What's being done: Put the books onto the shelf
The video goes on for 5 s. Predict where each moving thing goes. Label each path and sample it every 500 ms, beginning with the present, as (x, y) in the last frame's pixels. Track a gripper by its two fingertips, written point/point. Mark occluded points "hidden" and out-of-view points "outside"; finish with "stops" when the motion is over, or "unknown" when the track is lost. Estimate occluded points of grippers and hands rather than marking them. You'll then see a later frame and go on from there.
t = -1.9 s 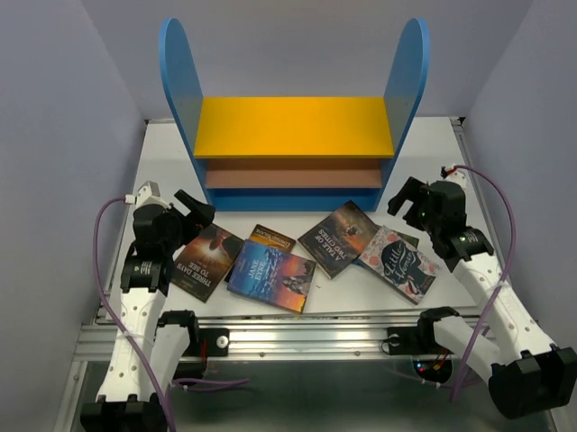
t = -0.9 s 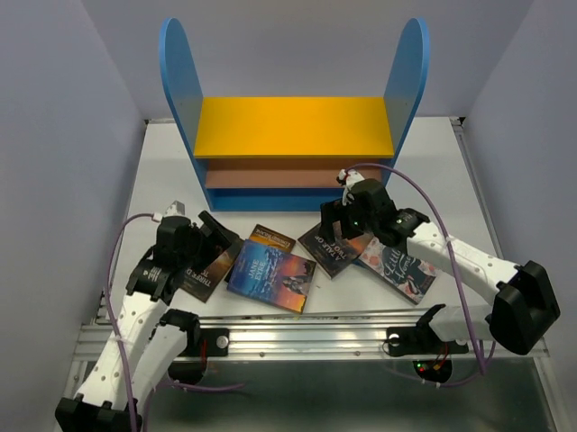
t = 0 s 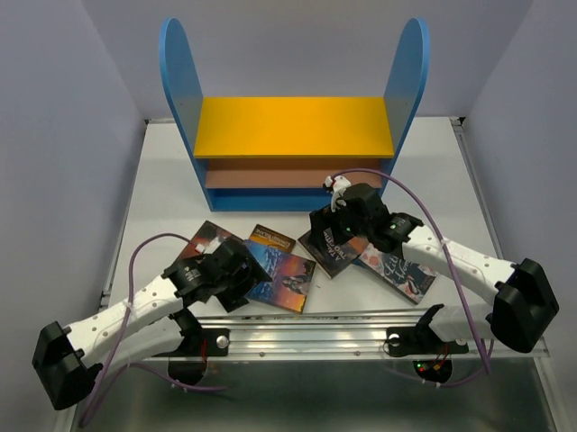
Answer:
blue Jane Eyre book: (271, 275) (272, 275) (277, 270) (281, 265) (281, 259) (281, 255) (283, 253) (285, 250) (286, 250) stops
robot's left gripper: (247, 299)/(269, 279) (253, 303)/(274, 282) (259, 293)/(273, 277) (264, 279)/(268, 275) (264, 270)/(269, 265) (267, 264)/(272, 259) (268, 262)/(273, 257) (269, 258)/(279, 249) (274, 261)/(288, 247) (275, 259)/(288, 245) (282, 254)/(288, 247)
robot's right gripper: (307, 241)/(330, 227) (308, 242)/(330, 228) (310, 242)/(333, 228) (308, 251)/(331, 236) (295, 282)/(312, 257) (286, 296)/(303, 268) (286, 284)/(302, 264) (293, 274)/(300, 265) (293, 273)/(300, 264) stops

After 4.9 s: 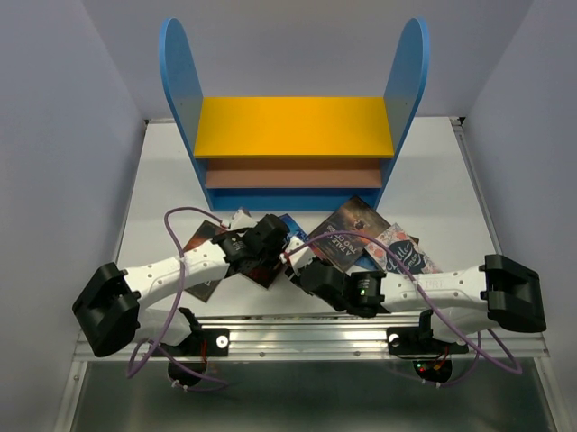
blue Jane Eyre book: (290, 249) (275, 234) (279, 205) (289, 140) (270, 111) (248, 108) (247, 118) (248, 121) (245, 122) stops
robot's left gripper: (282, 254)/(288, 247) (273, 241)/(279, 235) (273, 213)/(280, 211) (283, 138)/(292, 136) (269, 115)/(276, 107) (243, 115)/(247, 106) (251, 133)/(253, 123) (251, 136)/(251, 126) (245, 139)/(245, 129) (243, 146)/(242, 126) (244, 150)/(243, 121)
robot's right gripper: (295, 269)/(302, 261) (294, 281)/(318, 256) (321, 260)/(353, 245) (330, 251)/(364, 242) (330, 249)/(364, 241) (330, 248)/(363, 241) (328, 250)/(361, 241) (327, 250)/(360, 242) stops

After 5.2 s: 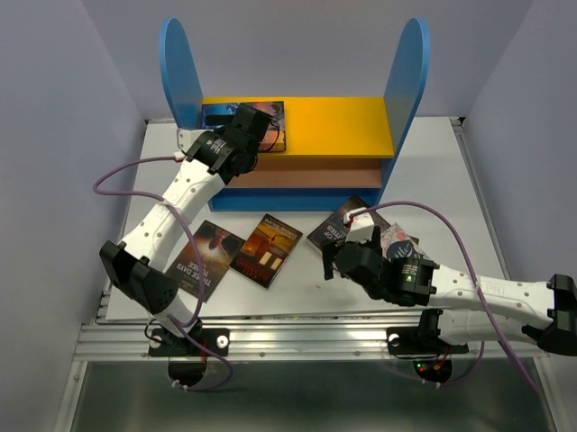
robot's left gripper: (243, 153)/(243, 123) (234, 156)/(243, 122) (214, 176)/(237, 153) (215, 194)/(215, 194) (207, 176)/(207, 176) (203, 153)/(203, 153) (201, 153)/(201, 153) (200, 174)/(224, 157) (251, 229)/(275, 220) (281, 239)/(304, 235) (327, 255)/(349, 258)
robot's right gripper: (324, 254)/(356, 245) (315, 252)/(347, 240) (301, 177)/(334, 170) (297, 146)/(305, 143) (284, 147)/(290, 144) (278, 147)/(283, 144) (278, 146)/(286, 141) (307, 152)/(341, 142) (344, 228)/(375, 226) (352, 246)/(382, 251) (392, 227)/(420, 244)

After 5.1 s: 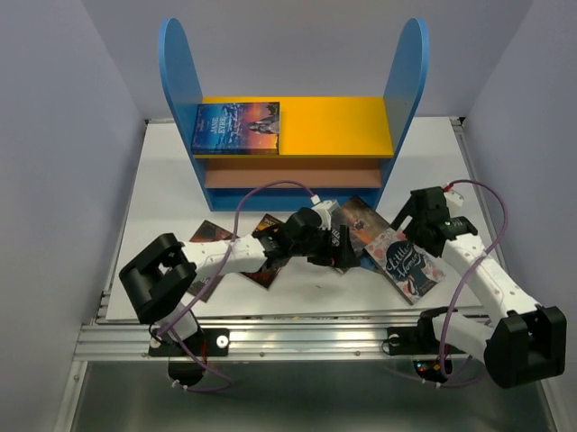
floral Little Women book: (405, 264) (405, 264) (404, 264) (402, 263) (399, 262) (395, 261) (373, 230) (328, 177) (259, 120) (239, 109) (242, 118)
robot's left gripper: (337, 259)/(359, 263) (358, 262)/(383, 261) (368, 257)/(392, 253) (371, 253)/(394, 249) (375, 242)/(387, 240) (383, 242)/(389, 241) (365, 224)/(372, 223) (306, 169)/(312, 167) (236, 121)/(241, 114) (217, 114)/(221, 106) (224, 121)/(227, 113)
robot's right gripper: (399, 227)/(426, 245) (407, 224)/(430, 244) (399, 231)/(421, 251) (396, 233)/(416, 250) (395, 233)/(414, 249) (394, 232)/(413, 248) (414, 207)/(438, 227) (417, 211)/(442, 231) (416, 212)/(441, 231) stops

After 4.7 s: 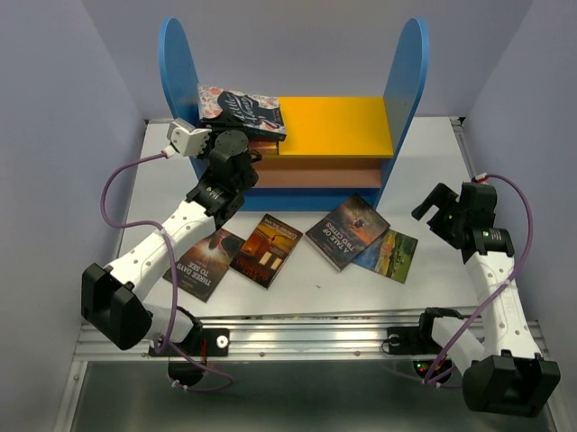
floral Little Women book: (242, 113) (243, 121) (242, 126) (241, 127) (241, 127) (240, 127) (240, 127) (238, 126) (236, 125) stops
robot's left gripper: (222, 118)/(225, 110) (221, 125)/(224, 116) (218, 145)/(228, 114) (216, 149)/(230, 118) (217, 152)/(234, 123) (216, 154)/(238, 129) (213, 151)/(236, 127) (212, 148)/(235, 124) (212, 147)/(235, 124) (212, 147)/(234, 123) (215, 147)/(240, 126)
robot's right gripper: (413, 212)/(438, 230) (412, 212)/(437, 230) (410, 213)/(436, 230) (398, 220)/(425, 230) (344, 223)/(372, 220) (304, 169)/(336, 159) (289, 144)/(318, 135) (281, 135)/(309, 124) (274, 134)/(302, 122) (273, 131)/(300, 118) (282, 123)/(315, 112)

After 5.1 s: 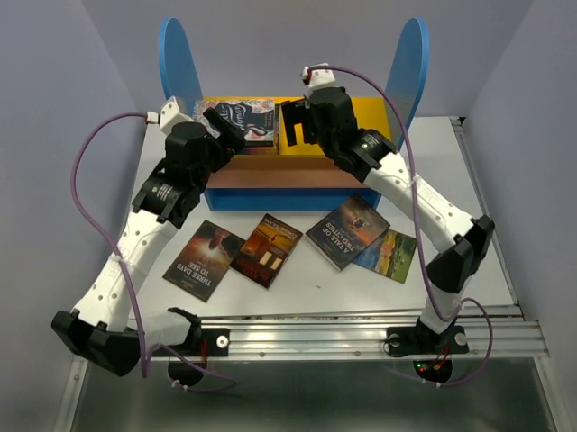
dark A Tale of Two Cities book: (347, 231) (347, 231) (347, 231) (347, 231) (347, 231) (344, 232) (340, 233) (336, 234) (332, 236) stops
robot's left gripper: (216, 152)/(241, 133) (250, 222)/(275, 213) (287, 241)/(312, 235) (301, 240)/(325, 236) (306, 241)/(325, 237) (308, 245)/(323, 242) (306, 245)/(320, 242) (303, 244)/(322, 239) (286, 229)/(314, 226) (289, 215)/(318, 220) (336, 235)/(363, 251)
robot's right gripper: (292, 123)/(327, 114) (343, 198)/(376, 200) (367, 222)/(395, 229) (368, 212)/(393, 219) (364, 218)/(388, 225) (362, 221)/(381, 227) (369, 212)/(378, 215) (372, 213)/(374, 214) (367, 221)/(370, 222) stops

